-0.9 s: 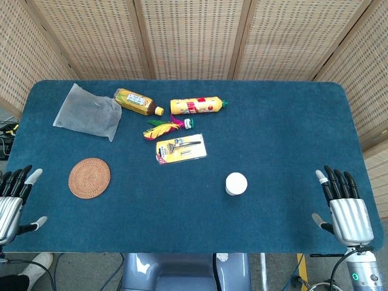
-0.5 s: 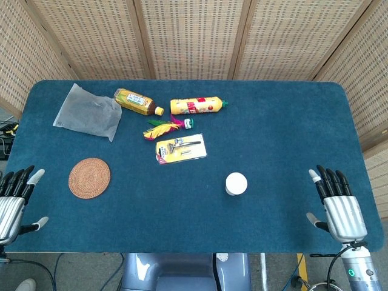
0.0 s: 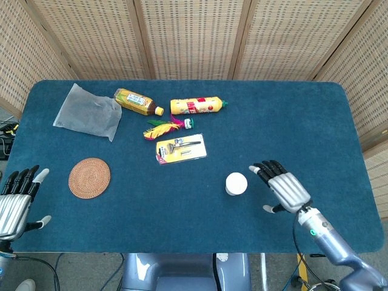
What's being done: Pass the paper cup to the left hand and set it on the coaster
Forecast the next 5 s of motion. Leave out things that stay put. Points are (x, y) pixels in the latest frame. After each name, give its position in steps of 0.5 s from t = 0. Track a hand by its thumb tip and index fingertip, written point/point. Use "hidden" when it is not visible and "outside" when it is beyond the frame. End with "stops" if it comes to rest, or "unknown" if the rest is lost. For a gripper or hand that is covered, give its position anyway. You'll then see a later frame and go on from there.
white paper cup: (236, 184) (236, 184) (233, 188) (211, 180) (176, 175) (170, 177) (167, 178) (167, 178) (167, 178) (167, 178) (165, 180)
left robot hand: (50, 217)/(48, 170) (52, 216)/(50, 169) (52, 216)/(50, 169) (52, 215)/(49, 168) (49, 213)/(46, 166) (49, 213)/(46, 166) (51, 213)/(48, 166) (71, 205)/(76, 160) (121, 192)/(140, 155) (157, 190)/(185, 160) (160, 190)/(177, 169)
right robot hand: (264, 207)/(250, 167) (244, 199)/(230, 171) (234, 199)/(226, 176) (213, 190)/(205, 166) (179, 186)/(171, 162) (175, 190)/(166, 158) (188, 188)/(177, 151) (244, 184)/(232, 145) (297, 194)/(292, 153) (311, 201)/(312, 160) (312, 200)/(313, 159)

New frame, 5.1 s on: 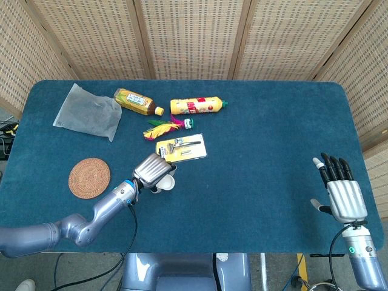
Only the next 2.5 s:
white paper cup: (164, 181) (112, 167) (80, 174) stops
left robot hand: (160, 190)/(174, 171) (109, 176)/(120, 150) (77, 182)/(84, 159) (80, 186)/(90, 159) (62, 181)/(69, 139) (40, 202)/(28, 156)
right robot hand: (312, 200)/(313, 159) (307, 202)/(308, 161) (302, 204)/(300, 164) (303, 204)/(301, 164) (302, 204)/(300, 164) (307, 203)/(306, 163)

